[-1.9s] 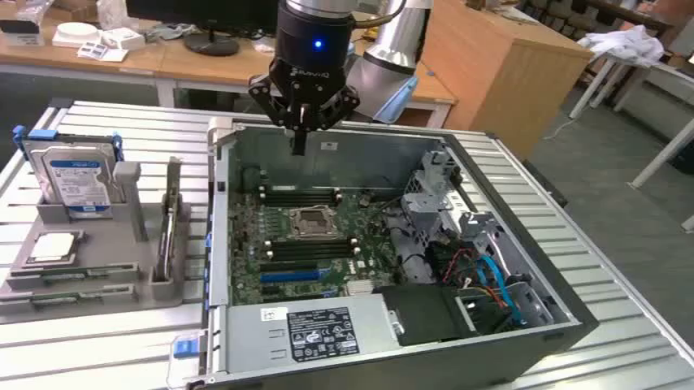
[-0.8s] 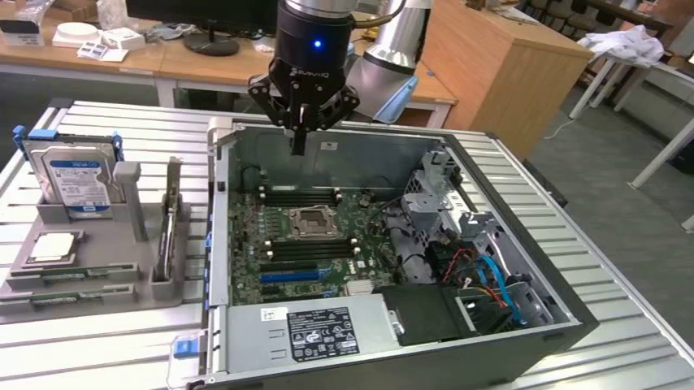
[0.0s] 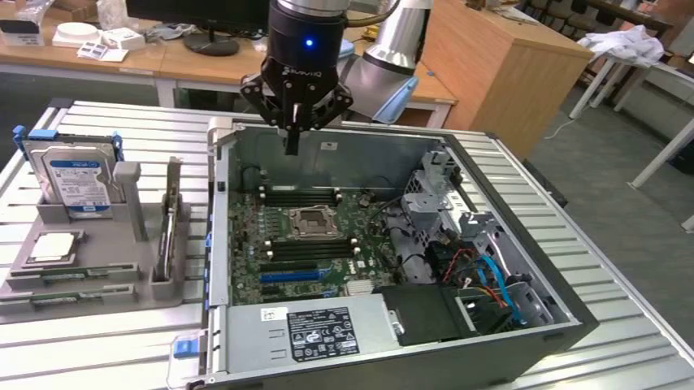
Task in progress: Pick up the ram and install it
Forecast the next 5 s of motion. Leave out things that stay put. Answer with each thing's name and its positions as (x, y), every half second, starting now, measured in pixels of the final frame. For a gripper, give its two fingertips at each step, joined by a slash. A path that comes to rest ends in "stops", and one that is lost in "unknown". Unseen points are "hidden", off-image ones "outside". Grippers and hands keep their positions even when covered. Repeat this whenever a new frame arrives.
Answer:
gripper: (291, 151)/(291, 151) (286, 150)/(285, 150) (281, 150)/(280, 150) (276, 150)/(275, 150) (270, 150)/(270, 150) (264, 149)/(263, 149) (256, 149)/(255, 149) (249, 149)/(248, 149) (242, 148)/(242, 148) (236, 148)/(236, 148) (230, 148)/(230, 148)

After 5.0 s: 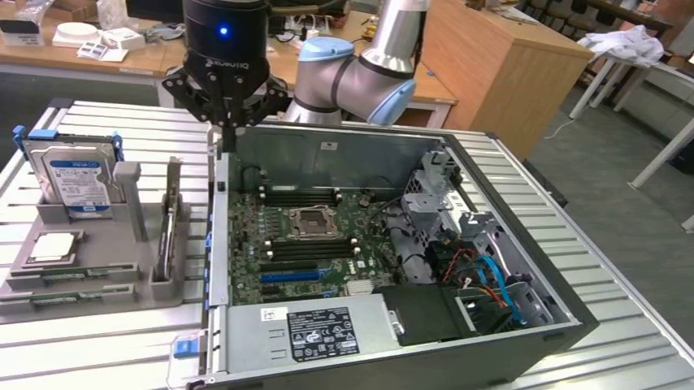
gripper: (230, 148)/(230, 148) (224, 148)/(223, 148) (217, 147)/(217, 147) (209, 147)/(209, 147) (199, 147)/(199, 147) (189, 146)/(189, 146) (179, 146)/(179, 146) (169, 145)/(168, 145) (159, 145)/(158, 145) (149, 144)/(148, 144) (140, 143)/(139, 143)

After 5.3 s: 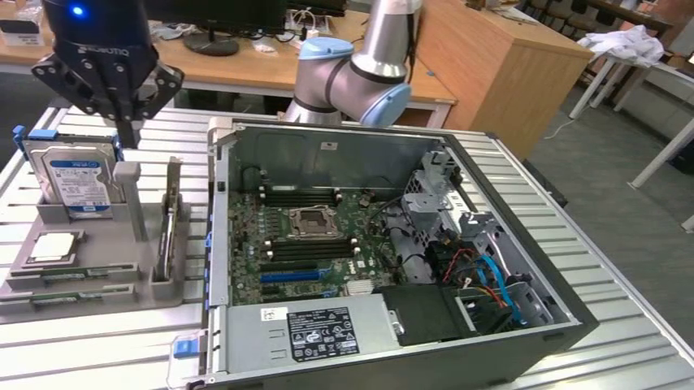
gripper: (133, 143)/(132, 143) (120, 142)/(120, 142) (109, 142)/(109, 142) (99, 141)/(98, 141) (88, 140)/(88, 140) (77, 140)/(77, 140) (67, 139)/(67, 139) stops

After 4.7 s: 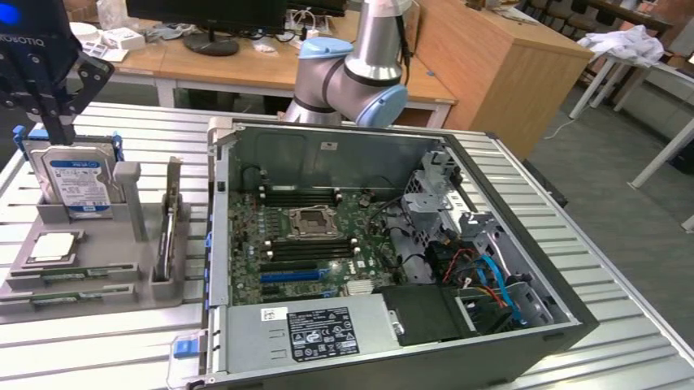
gripper: (66, 139)/(65, 139) (65, 139)/(65, 139) (65, 139)/(65, 139) (65, 140)/(65, 140) (64, 141)/(63, 141) (61, 143)/(61, 143) (58, 145)/(58, 145) (55, 147)/(54, 147) (52, 149)/(51, 149) (49, 152)/(49, 152) (47, 155)/(46, 155)

